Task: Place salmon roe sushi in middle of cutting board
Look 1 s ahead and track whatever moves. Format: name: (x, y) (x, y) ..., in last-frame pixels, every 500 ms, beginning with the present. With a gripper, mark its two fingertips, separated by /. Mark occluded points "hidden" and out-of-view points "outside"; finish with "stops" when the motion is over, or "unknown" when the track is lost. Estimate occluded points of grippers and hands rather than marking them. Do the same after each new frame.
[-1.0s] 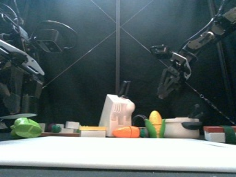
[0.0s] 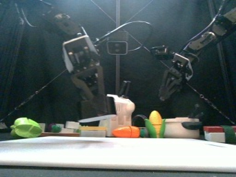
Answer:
salmon roe sushi: (97, 109) (124, 123) (124, 132)
left gripper: (96, 114)/(103, 115) (133, 128)/(132, 126) (133, 132)/(132, 130)

